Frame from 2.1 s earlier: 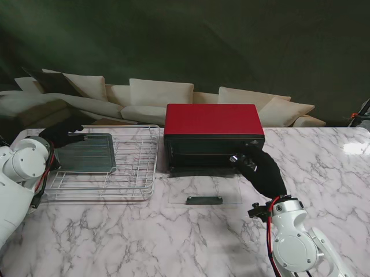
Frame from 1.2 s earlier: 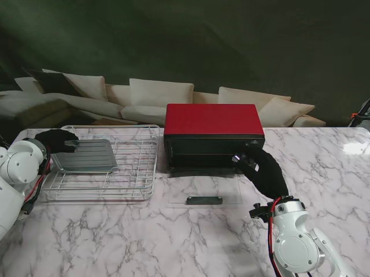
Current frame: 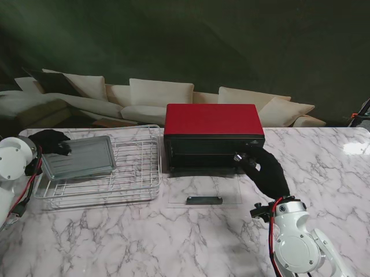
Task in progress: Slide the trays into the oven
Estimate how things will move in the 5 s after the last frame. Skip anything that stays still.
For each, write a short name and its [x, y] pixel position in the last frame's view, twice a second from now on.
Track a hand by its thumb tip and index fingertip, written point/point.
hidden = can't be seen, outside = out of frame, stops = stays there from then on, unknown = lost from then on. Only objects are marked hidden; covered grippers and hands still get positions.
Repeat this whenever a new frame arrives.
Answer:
metal baking tray: [77, 158] [71, 143] [75, 121] [105, 120] [149, 134] [181, 144] [187, 146] [190, 148] [192, 151] [191, 152] [194, 153]
left hand: [70, 153]/[71, 141] [64, 139]/[60, 126] [62, 116]/[62, 104] [89, 115]/[91, 105] [134, 127]/[137, 115] [168, 135]/[170, 123] [175, 136]/[176, 123] [179, 138]/[181, 125] [183, 141]/[184, 127] [190, 135]/[192, 123] [187, 126]/[192, 115]
right hand: [235, 156]/[240, 148] [236, 156]/[240, 148] [239, 156]/[240, 147] [233, 158]/[238, 142] [223, 164]/[235, 131] [212, 164]/[221, 131] [205, 168]/[216, 138] [203, 166]/[217, 143] [206, 164]/[218, 151] [205, 166]/[218, 156] [207, 166]/[221, 158]

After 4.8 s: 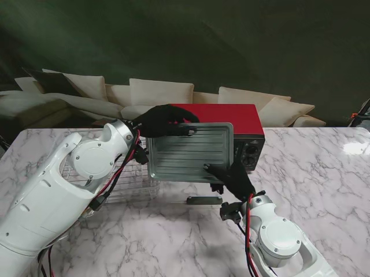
metal baking tray: [191, 152] [198, 153] [214, 157] [222, 171] [218, 176] [209, 176] [206, 175] [206, 173] [204, 172] [204, 170] [205, 168]
left hand: [195, 132]/[199, 121] [175, 117]/[180, 104] [140, 124]/[145, 114] [130, 134]/[133, 125] stops
right hand: [204, 166]/[219, 158] [212, 167]/[225, 159] [227, 171]/[239, 166] [234, 184]/[244, 181] [231, 187]/[239, 185] [222, 185]/[229, 184] [219, 185]/[226, 184] [219, 182]/[227, 181] [217, 181]/[224, 180] [217, 178]/[224, 178] [218, 176]/[225, 176]

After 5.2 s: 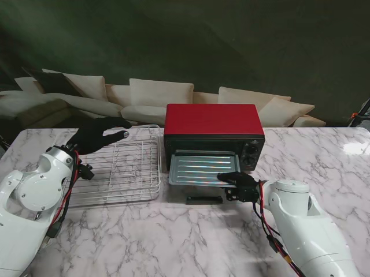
right hand: [217, 176]/[225, 176] [218, 174]/[226, 174] [220, 171]/[227, 172] [220, 169]/[226, 170] [219, 169]/[226, 170] [220, 170]/[227, 172] [221, 172]/[227, 173] [221, 171]/[227, 173] [222, 171]/[228, 174] [223, 174]/[230, 176] [222, 177]/[228, 179]

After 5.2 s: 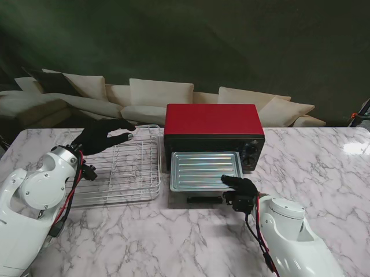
metal baking tray: [206, 171] [206, 170] [205, 170] [205, 169] [205, 166] [205, 164] [205, 161] [205, 158] [205, 155] stops
right hand: [221, 178]/[228, 180] [221, 177]/[227, 180] [220, 177]/[227, 180] [220, 176]/[226, 178] [220, 173]/[226, 175] [221, 170]/[226, 171] [221, 166]/[226, 169] [220, 164]/[225, 166] [220, 160]/[225, 163] stops

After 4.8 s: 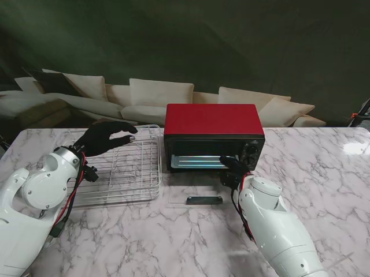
left hand: [135, 138]/[137, 131] [134, 139]/[136, 132] [134, 139]/[136, 132] [134, 139]/[136, 132] [134, 139]/[136, 132] [133, 138]/[136, 132] [133, 139]/[135, 133] [132, 142]/[135, 135] [130, 147]/[132, 139] stops
right hand: [220, 158]/[226, 161] [220, 157]/[226, 162] [223, 157]/[228, 163] [227, 158]/[231, 165] [237, 155]/[232, 168] [246, 157]/[242, 168] [241, 162]/[241, 165] [221, 169]/[225, 162] [190, 177]/[197, 166] [187, 180]/[195, 169] [185, 173]/[194, 164]

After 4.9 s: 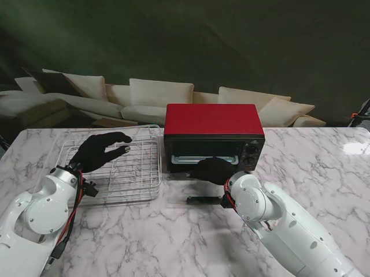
metal baking tray: [204, 150] [204, 145] stops
right hand: [186, 174]/[194, 165] [182, 167]/[191, 158] [182, 163]/[191, 155] [191, 169]/[200, 160] [203, 179]/[210, 168] [214, 188]/[221, 176] [241, 194]/[252, 179] [250, 197]/[261, 179] [245, 200]/[254, 179] [240, 200]/[250, 184] [240, 192]/[248, 185]

